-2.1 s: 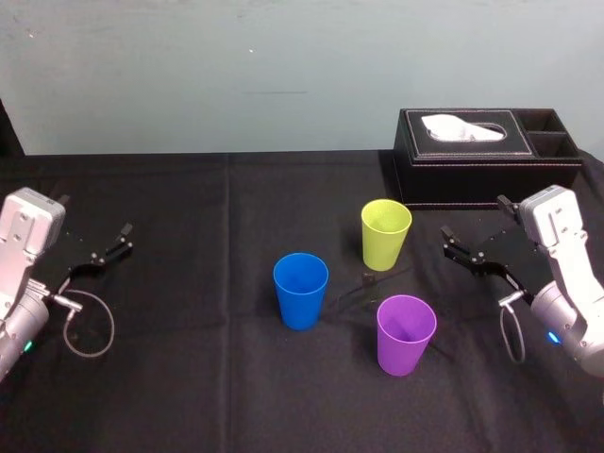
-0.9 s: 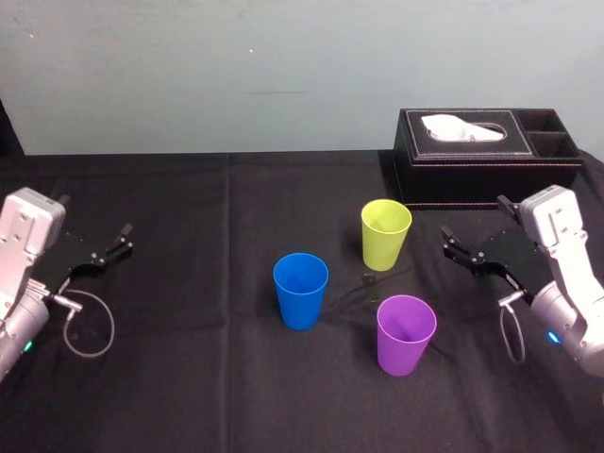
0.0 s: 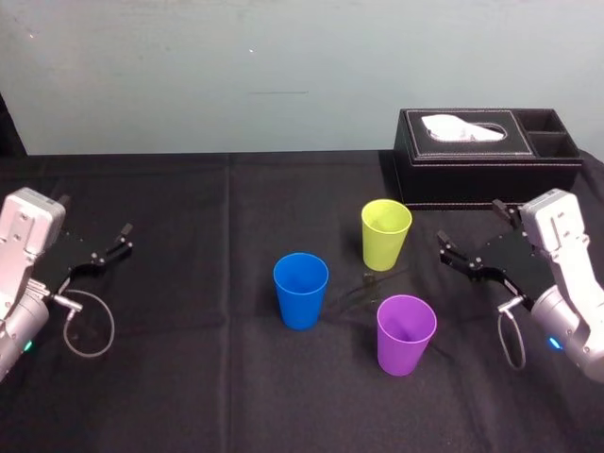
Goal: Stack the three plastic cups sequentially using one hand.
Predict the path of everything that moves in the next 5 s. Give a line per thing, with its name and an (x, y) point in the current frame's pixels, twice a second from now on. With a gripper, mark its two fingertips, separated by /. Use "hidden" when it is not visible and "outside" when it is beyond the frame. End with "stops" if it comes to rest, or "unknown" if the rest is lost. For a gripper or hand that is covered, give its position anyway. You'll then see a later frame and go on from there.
robot's right gripper: (438, 230)/(489, 202) (450, 230)/(501, 201) (452, 241)/(503, 207) (448, 276)/(496, 238) (443, 310)/(488, 269) (437, 345)/(478, 298) (431, 366)/(470, 319) (420, 382)/(458, 337) (416, 381)/(455, 336) (411, 376)/(450, 332) (402, 370)/(441, 328)

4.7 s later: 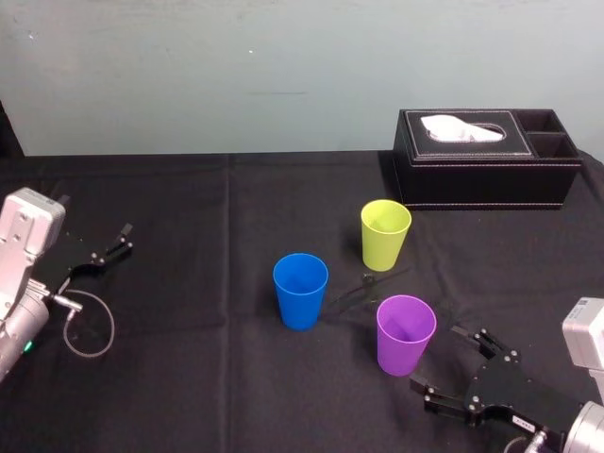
purple plastic cup: (405, 335) (405, 335) (405, 335) (405, 335) (405, 335) (405, 335) (405, 334) (407, 330) (409, 326) (411, 281) (372, 242)
robot's right gripper: (408, 374)/(447, 331) (401, 365)/(440, 324) (396, 359)/(436, 319) (386, 352)/(426, 313) (374, 344)/(414, 306) (373, 343)/(412, 307) (377, 338)/(408, 310) (378, 337)/(407, 310) (382, 329)/(412, 301) (380, 283)/(411, 252) (341, 246)/(374, 214)

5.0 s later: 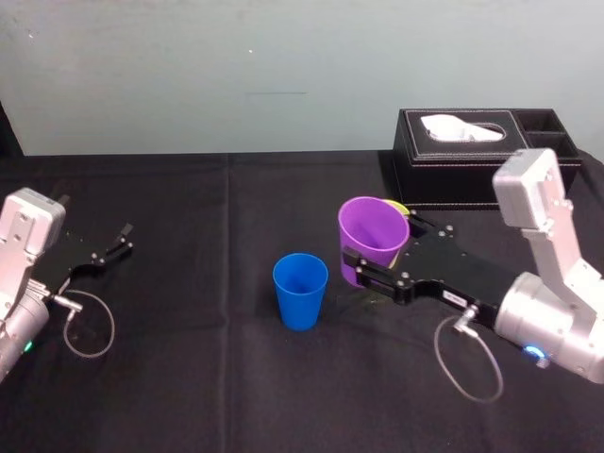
purple plastic cup: (372, 242) (344, 238) (317, 235) (312, 240) (307, 244) (305, 247) (303, 256) (302, 270) (300, 284) stops
robot's right gripper: (341, 246)/(374, 214) (305, 236)/(338, 206) (289, 239)/(322, 210) (283, 244)/(315, 215) (280, 249)/(312, 220) (278, 249)/(310, 221) (273, 254)/(304, 226) (272, 256)/(303, 228) (267, 261)/(309, 223) (267, 261)/(310, 223) (306, 239)/(351, 204)

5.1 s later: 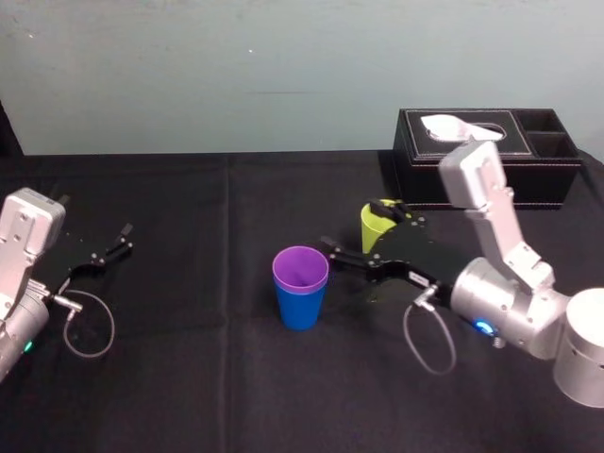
robot's right gripper: (320, 236)/(365, 201) (377, 239)/(424, 211) (389, 262)/(436, 237) (387, 275)/(433, 254) (379, 268)/(425, 247) (373, 258)/(419, 239) (370, 252)/(415, 234) (367, 250)/(413, 232) (368, 249)/(413, 231) (367, 247)/(412, 229) (365, 243)/(410, 225)

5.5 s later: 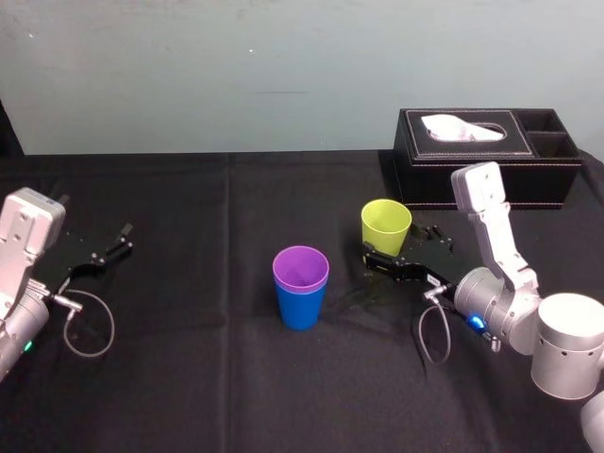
yellow-green plastic cup: (385, 234) (385, 234) (385, 234) (385, 234) (385, 234) (385, 234) (386, 233) (387, 232) (388, 228) (396, 211) (384, 201)
robot's right gripper: (363, 241)/(408, 224) (362, 239)/(407, 221) (361, 237)/(406, 219) (359, 236)/(404, 217) (358, 234)/(402, 215) (355, 234)/(399, 214) (356, 233)/(398, 214) (361, 230)/(393, 216) (361, 229)/(393, 214) (369, 210)/(403, 193) (363, 201)/(396, 177)

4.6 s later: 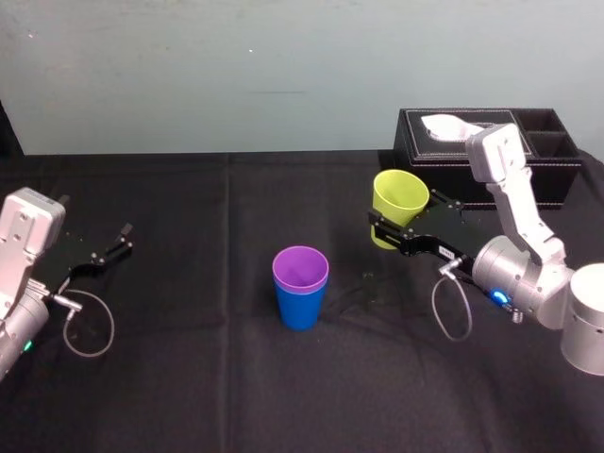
yellow-green plastic cup: (398, 208) (381, 199) (356, 202) (320, 221) (311, 234) (311, 238) (308, 241) (305, 246) (303, 252) (303, 254) (300, 277)
robot's right gripper: (369, 208)/(403, 190) (358, 198)/(392, 174) (315, 208)/(348, 179) (283, 227)/(315, 198) (280, 241)/(311, 212) (280, 244)/(311, 216) (278, 246)/(309, 218) (276, 253)/(307, 225) (274, 260)/(304, 231) (274, 262)/(305, 232) (270, 267)/(310, 228)

